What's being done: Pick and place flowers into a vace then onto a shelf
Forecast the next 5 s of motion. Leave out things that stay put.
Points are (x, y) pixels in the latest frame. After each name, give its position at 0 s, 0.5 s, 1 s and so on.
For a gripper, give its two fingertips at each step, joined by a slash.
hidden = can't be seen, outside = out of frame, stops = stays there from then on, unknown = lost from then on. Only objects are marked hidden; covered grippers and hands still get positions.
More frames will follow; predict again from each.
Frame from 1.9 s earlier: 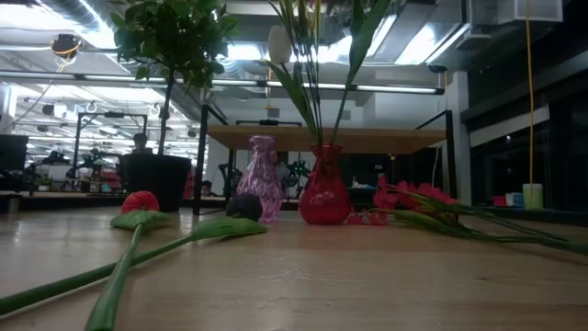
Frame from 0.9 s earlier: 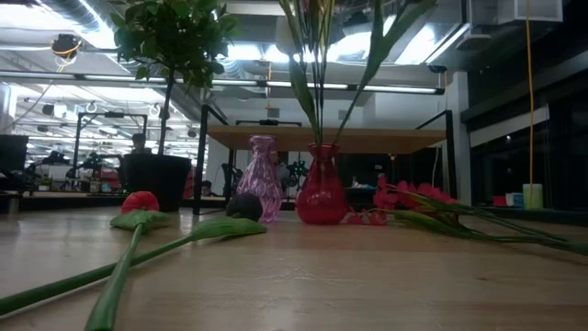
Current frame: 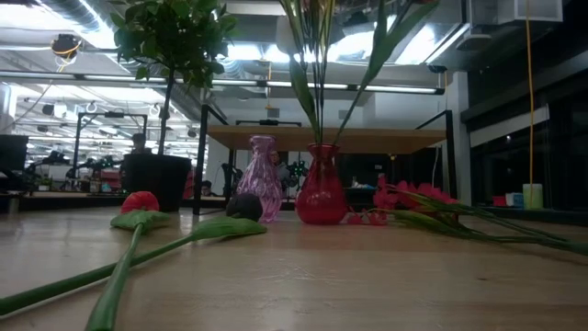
white blossom bunch: hidden hidden hidden (248, 23) (255, 33) (259, 46) (258, 54) (254, 66) (249, 72) stops
robot's left gripper: outside outside outside (237, 21)/(238, 21) (261, 48)/(261, 48) (266, 67)/(266, 67) (262, 80)/(267, 76) (254, 86)/(264, 81) (235, 84)/(248, 82) (210, 60)/(224, 57) (153, 3)/outside

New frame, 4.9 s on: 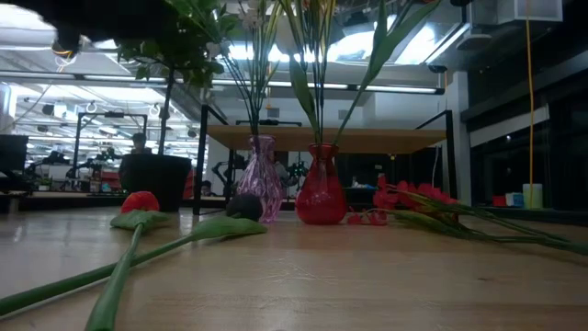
red tulip: (133, 241) (133, 241) (133, 241) (133, 241) (133, 241) (133, 241) (133, 241) (133, 241) (129, 231) (127, 208) (136, 142)
robot's left gripper: (167, 26)/(174, 14) outside outside (138, 143)/(138, 143) (118, 79)/(118, 79) (93, 94)/(93, 94) (99, 158)/(113, 154) (123, 214)/(154, 208) (108, 244)/(137, 243) (106, 229)/(108, 229) (116, 145)/(116, 145)
robot's right gripper: outside outside outside outside outside (486, 6)/(484, 6) (489, 17)/(487, 18) (490, 21)/(489, 21) (492, 25)/(490, 26) (516, 21)/(513, 21) (516, 21)/(514, 22)

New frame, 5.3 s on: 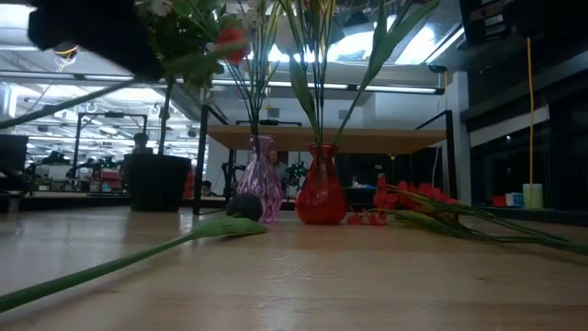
red tulip: (149, 77) (115, 56) (67, 31) (37, 17) hidden hidden hidden (243, 12) (248, 20) (256, 25) (257, 28)
robot's left gripper: (156, 79)/(157, 79) (146, 48)/(146, 48) outside outside outside outside outside outside outside outside outside
robot's right gripper: (515, 18)/(513, 19) (515, 18)/(513, 19) outside outside outside outside outside outside outside outside outside

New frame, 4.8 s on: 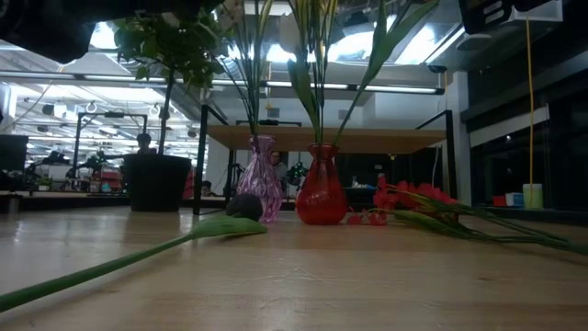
red tulip: (257, 28) (257, 30) (256, 32) (255, 42) (255, 48) (255, 52) (256, 57) (257, 66) stops
purple glass vase: (261, 182) (261, 182) (261, 182) (260, 182) (256, 182) (251, 181) stops
robot's left gripper: outside outside outside (260, 1)/(260, 1) (266, 28)/(266, 27) (261, 54)/(264, 53) (244, 48)/(252, 43) (227, 33)/(233, 24) (200, 24)/(200, 24) (196, 27)/(196, 27) (197, 39)/(197, 39)

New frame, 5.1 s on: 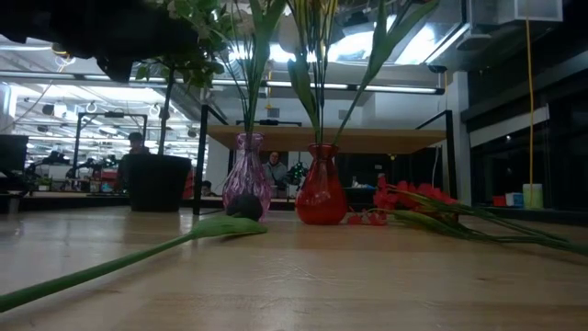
black tulip: (167, 246) (167, 246) (167, 246) (167, 246) (167, 246) (167, 246) (167, 246) (169, 245) (177, 235) (153, 137) (133, 74)
robot's left gripper: (196, 41)/(196, 40) (196, 65)/(195, 65) (185, 26)/(185, 25) (155, 97)/(155, 97) (145, 119)/(145, 118) (175, 121)/(181, 114) (179, 183)/(203, 175) (167, 243)/(193, 242) (143, 248)/(146, 248) (101, 144)/(101, 144) (56, 85)/(56, 85)

